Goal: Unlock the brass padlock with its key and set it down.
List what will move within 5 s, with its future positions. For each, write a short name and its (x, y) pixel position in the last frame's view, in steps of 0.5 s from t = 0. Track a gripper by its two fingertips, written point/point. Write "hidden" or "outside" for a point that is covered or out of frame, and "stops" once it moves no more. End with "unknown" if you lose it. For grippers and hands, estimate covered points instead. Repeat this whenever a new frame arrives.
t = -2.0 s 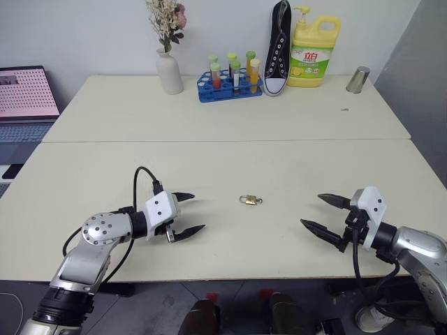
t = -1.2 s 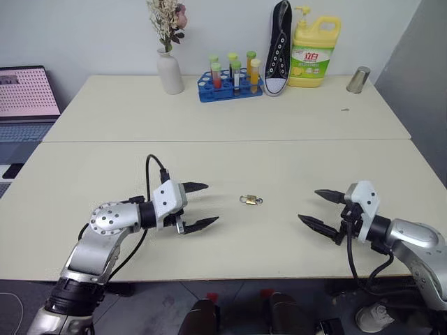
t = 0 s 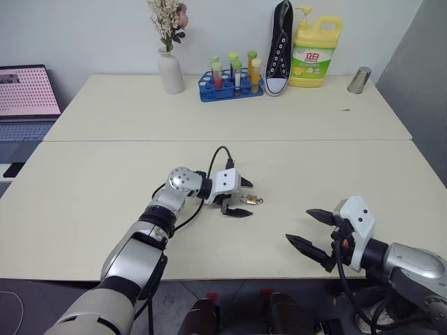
brass padlock: (249, 200) (250, 201) (237, 196) (235, 197) (241, 196) (242, 195) (242, 195) (243, 195) (241, 195) (240, 194) (238, 193)
small silver key: (258, 201) (259, 202) (247, 195) (246, 197) (253, 196) (254, 195) (254, 196) (254, 197) (252, 196) stops
left gripper: (254, 186)/(254, 214) (255, 198)/(254, 206) (242, 190)/(241, 202) (240, 190)/(238, 203) (246, 189)/(244, 201) (248, 187)/(245, 200) (248, 188)/(245, 200) (249, 188)/(245, 200) (248, 188)/(244, 200) (246, 186)/(242, 198) (244, 185)/(241, 197)
right gripper: (305, 211)/(285, 234) (306, 211)/(285, 234) (293, 195)/(274, 221) (269, 191)/(254, 214) (256, 189)/(243, 209) (253, 191)/(244, 204) (252, 194)/(247, 202) (252, 196)/(251, 199) (250, 196)/(250, 198) (248, 195)/(248, 197) (246, 194)/(246, 195)

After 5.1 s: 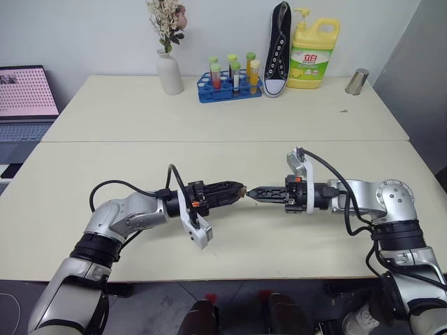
brass padlock: (238, 193) (239, 192) (239, 192) (240, 191) (241, 191) (241, 190) (240, 190) (255, 182) (251, 185) stops
small silver key: (249, 193) (250, 193) (251, 192) (252, 192) (252, 192) (252, 192) (251, 193) (267, 186) stops
left gripper: (244, 185)/(240, 197) (244, 185)/(241, 197) (245, 184)/(241, 196) (246, 183)/(242, 196) (246, 183)/(242, 196) (246, 183)/(243, 196) (247, 184)/(246, 200) (226, 173)/(230, 200) (236, 177)/(237, 180) (245, 179)/(244, 182) (248, 183)/(247, 187)
right gripper: (246, 193)/(246, 195) (249, 191)/(245, 198) (255, 185)/(243, 201) (251, 184)/(239, 198) (247, 185)/(240, 195) (243, 186)/(240, 193) (238, 187)/(235, 192) (261, 181)/(258, 188) (258, 184)/(254, 191) stops

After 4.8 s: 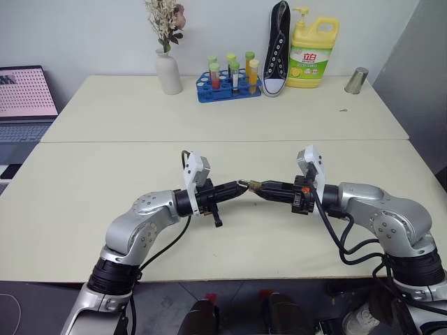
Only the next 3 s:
brass padlock: (251, 185) (252, 185) (254, 187) (256, 189) (255, 194) (254, 199) (251, 203)
small silver key: (264, 188) (265, 188) (266, 191) (268, 193) (266, 198) (264, 202) (261, 206)
left gripper: (248, 183)/(247, 187) (247, 184)/(247, 187) (237, 188)/(237, 193) (226, 191)/(228, 198) (217, 195)/(219, 211) (217, 189)/(225, 213) (217, 188)/(228, 218)
right gripper: (258, 184)/(254, 191) (258, 184)/(255, 191) (259, 187)/(257, 193) (260, 190)/(258, 196) (259, 195)/(257, 200) (275, 194)/(268, 205) (293, 191)/(281, 209)

